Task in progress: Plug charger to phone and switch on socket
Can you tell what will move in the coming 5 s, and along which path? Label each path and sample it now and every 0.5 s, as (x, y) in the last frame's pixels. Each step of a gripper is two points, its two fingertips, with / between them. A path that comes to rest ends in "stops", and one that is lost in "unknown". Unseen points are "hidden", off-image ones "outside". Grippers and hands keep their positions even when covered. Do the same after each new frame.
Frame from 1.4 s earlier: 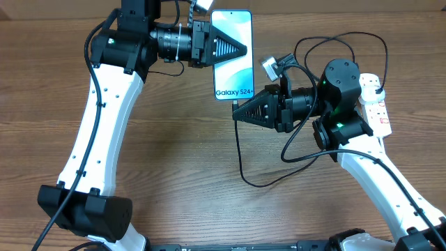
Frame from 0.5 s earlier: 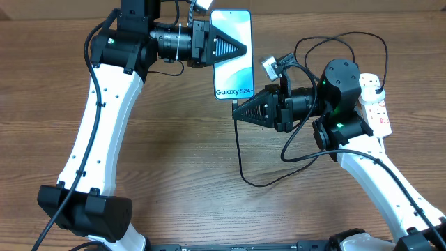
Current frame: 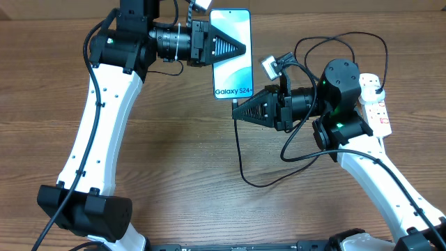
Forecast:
Galaxy smartphone: (231, 54) (231, 53) (231, 53) (232, 52) (233, 56) (232, 59) (231, 58) (228, 57) (226, 54) (240, 72) (238, 73)
robot's left gripper: (243, 49)/(243, 49) (243, 49)/(243, 49) (243, 48)/(243, 48) (244, 48)/(244, 48) (245, 52)/(245, 52) (244, 57)/(244, 57) (243, 56)/(244, 56) (241, 56)/(241, 56) (239, 53)/(240, 53) (255, 74)/(255, 74) (248, 70)/(248, 70)
robot's right gripper: (235, 112)/(235, 112) (235, 111)/(235, 111) (235, 110)/(235, 110) (235, 109)/(235, 109) (235, 112)/(235, 112) (235, 115)/(235, 115) (234, 112)/(234, 112) (232, 111)/(232, 111) (230, 104)/(230, 104) (249, 72)/(251, 67) (245, 104)/(245, 98)

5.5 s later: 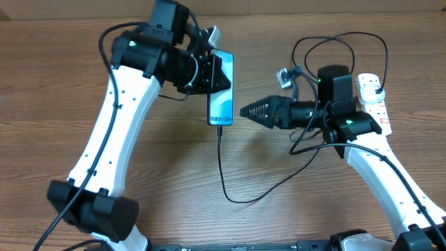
Galaxy smartphone: (221, 87) (233, 85) (245, 82) (251, 79) (251, 77) (254, 86) (250, 100) (249, 112) (248, 116) (248, 119) (246, 120)
black charging cable: (309, 105) (311, 104) (313, 104) (314, 103) (313, 103) (313, 105) (315, 110) (316, 113) stops
robot's left gripper: (228, 86)/(228, 86) (257, 91)/(257, 91) (263, 80)/(263, 80) (263, 73)/(264, 73) (261, 72)/(265, 72) (235, 65)/(250, 65) (181, 71)/(212, 71) (170, 70)/(203, 70) stops
robot's right gripper: (243, 113)/(255, 114) (244, 112)/(251, 107) (246, 111)/(247, 107) (246, 100)/(246, 99) (245, 98)/(245, 97) (248, 107)/(248, 107) (245, 117)/(245, 117) (245, 126)/(245, 126) (244, 132)/(244, 132) (244, 133)/(246, 133) (244, 131)/(249, 133)

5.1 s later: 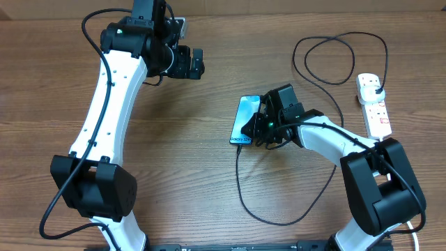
robot's right gripper: (244, 131)/(250, 133) (245, 131)/(251, 132) (254, 135)/(257, 136) (262, 137)/(262, 137) (264, 142)/(264, 142) (269, 126)/(284, 131) (316, 93)/(343, 109) (372, 89)/(398, 114) (392, 101)/(414, 128) (391, 100)/(411, 128) (385, 107)/(404, 133)

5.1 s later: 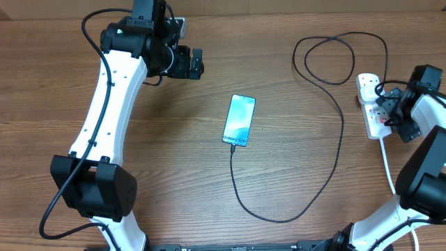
robot's right gripper: (386, 106)/(405, 132) (389, 102)/(408, 128) (387, 105)/(407, 131) (389, 102)/(408, 128) (384, 105)/(404, 131) (386, 104)/(405, 130) (384, 105)/(403, 131) (383, 106)/(403, 131) (382, 106)/(400, 132) (373, 109)/(392, 134) (385, 109)/(408, 135)

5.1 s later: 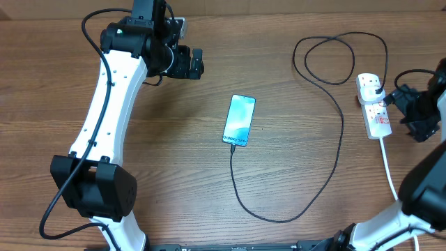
robot's left gripper: (169, 70)/(202, 70) (169, 70)/(202, 70) (169, 70)/(202, 70) (169, 70)/(202, 70) (169, 70)/(202, 70) (169, 70)/(202, 70) (169, 70)/(202, 70) (179, 70)/(213, 73) (176, 70)/(210, 73) (180, 66)/(215, 72) (195, 75)/(226, 84)

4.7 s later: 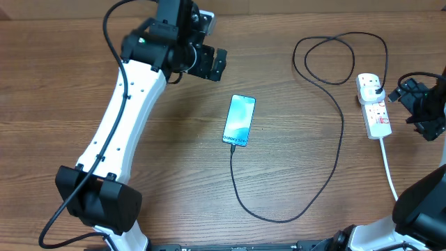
robot's left gripper: (190, 56)/(223, 65) (200, 85)/(228, 94) (200, 94)/(228, 105) (192, 105)/(220, 119) (170, 120)/(199, 130) (164, 138)/(193, 146) (161, 146)/(191, 155) (152, 151)/(184, 159) (139, 146)/(174, 152) (131, 146)/(168, 151) (126, 146)/(163, 150)

